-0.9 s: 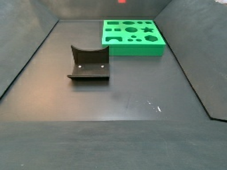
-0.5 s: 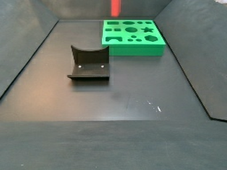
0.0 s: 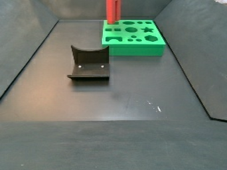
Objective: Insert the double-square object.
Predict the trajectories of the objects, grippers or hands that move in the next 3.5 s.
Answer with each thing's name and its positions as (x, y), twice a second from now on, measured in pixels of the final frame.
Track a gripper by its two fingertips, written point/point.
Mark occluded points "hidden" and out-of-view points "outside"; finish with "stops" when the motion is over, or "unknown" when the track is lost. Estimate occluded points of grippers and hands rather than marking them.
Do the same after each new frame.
red two-pronged peg: (113, 10) (110, 10) (110, 10) (111, 12) (115, 13) (115, 15) (114, 16) (113, 17)
robot gripper: outside outside outside outside (121, 2)/(120, 1) (120, 7)/(119, 5) (119, 12)/(118, 10) (118, 15)/(118, 12)

